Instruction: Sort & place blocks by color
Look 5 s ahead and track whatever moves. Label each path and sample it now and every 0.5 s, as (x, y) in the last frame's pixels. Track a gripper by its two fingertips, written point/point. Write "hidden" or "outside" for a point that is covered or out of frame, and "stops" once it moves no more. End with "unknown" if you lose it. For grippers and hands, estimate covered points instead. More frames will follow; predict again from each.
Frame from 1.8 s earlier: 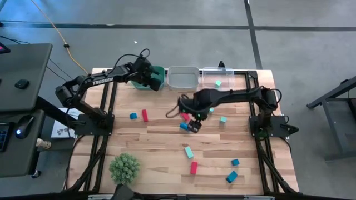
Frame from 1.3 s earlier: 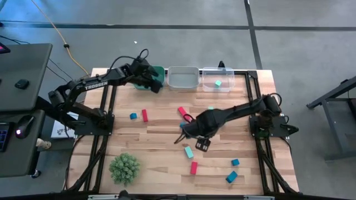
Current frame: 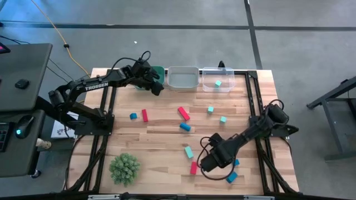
blue cube: (235, 162) hidden hidden hidden hidden hidden hidden hidden hidden (201, 117) (196, 90)
robot's right gripper: (222, 151)/(230, 145) (231, 153)/(239, 148) (233, 160)/(242, 156) (233, 164)/(242, 161) (232, 165)/(241, 162) (233, 166)/(241, 163) (234, 166)/(238, 165) (231, 166)/(234, 165) (213, 146)/(216, 145) (199, 120)/(202, 118) (193, 93)/(195, 92)

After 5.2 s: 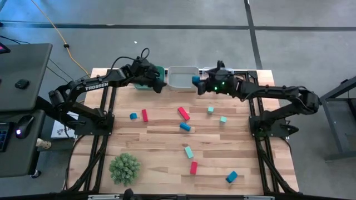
blue cube: (196, 80) (198, 60) (191, 58) hidden hidden hidden hidden (189, 84) stops
robot's left gripper: (164, 82)/(167, 84) (166, 79)/(168, 82) (166, 79)/(168, 81) (166, 79)/(168, 81) (166, 79)/(168, 81) (166, 79)/(168, 81) (166, 79)/(168, 82) (166, 80)/(168, 82) (165, 80)/(168, 82) (162, 82)/(165, 85) (166, 87)/(169, 92)
robot's right gripper: (193, 82)/(195, 81) (194, 63)/(196, 61) (188, 62)/(191, 60) (186, 74)/(188, 72) (188, 83)/(191, 81) (190, 85)/(193, 83) (188, 84)/(192, 82) (186, 81)/(191, 77) (191, 90)/(196, 85) (196, 92)/(201, 86) (201, 83)/(207, 78)

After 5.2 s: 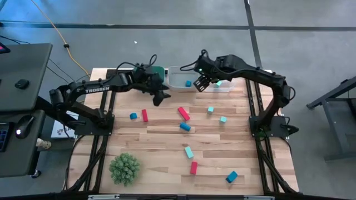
blue cylinder: (185, 127) (185, 127) (185, 127) (185, 127) (185, 127) (185, 127) (185, 127) (186, 127) (188, 123) (192, 113) (190, 80)
robot's left gripper: (169, 90)/(171, 96) (179, 99)/(178, 107) (185, 112)/(183, 119) (185, 123)/(183, 130) (185, 123)/(183, 129) (184, 123)/(182, 129) (186, 124)/(184, 131) (183, 126)/(182, 130) (184, 128)/(184, 128) (190, 115)/(190, 115) (189, 83)/(189, 83)

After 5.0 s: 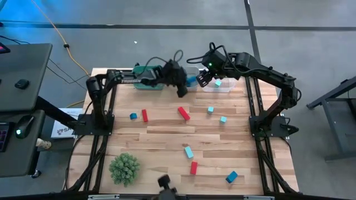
blue cylinder: (190, 80) (181, 76) (178, 76) (179, 78) (179, 83) stops
robot's left gripper: (189, 83)/(189, 83) (178, 74)/(178, 74) (177, 79)/(177, 80) (177, 80)/(178, 81) (177, 79)/(179, 82) (181, 69)/(183, 72) (178, 60)/(180, 64) (169, 55)/(171, 58) (160, 63)/(163, 66) (160, 66)/(162, 70) (160, 66)/(162, 70)
robot's right gripper: (203, 74)/(209, 69) (202, 68)/(209, 64) (203, 66)/(210, 63) (203, 68)/(210, 65) (203, 75)/(210, 72) (208, 88)/(214, 84) (208, 102)/(213, 97) (208, 108)/(212, 102) (209, 112)/(211, 105) stops

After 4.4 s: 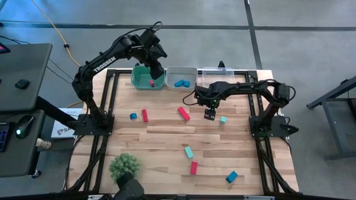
robot's right gripper: (209, 113)/(211, 105) (209, 113)/(211, 106) (209, 113)/(210, 108) (207, 112)/(209, 109) (203, 92)/(204, 88) (210, 74)/(213, 71) (216, 70)/(219, 68) (217, 77)/(220, 76) (220, 81)/(223, 79) (220, 81)/(224, 79) (219, 78)/(223, 76)

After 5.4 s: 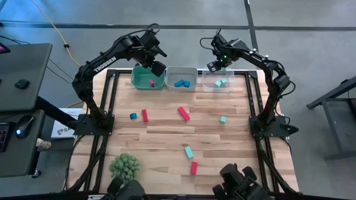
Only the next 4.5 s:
red rectangular block: (145, 116) (145, 116) (145, 116) (145, 116) (145, 116) (145, 116) (145, 116) (145, 116) (151, 112) hidden
robot's left gripper: (154, 66)/(159, 70) (151, 78)/(157, 80) (147, 86)/(154, 87) (143, 102)/(150, 103) (142, 114)/(149, 114) (143, 118)/(149, 117) (145, 118)/(149, 118) (146, 118)/(147, 118) (155, 112)/(155, 112) (162, 94)/(162, 94)
robot's right gripper: (217, 68)/(221, 66) (215, 58)/(219, 55) (213, 54)/(217, 50) stops

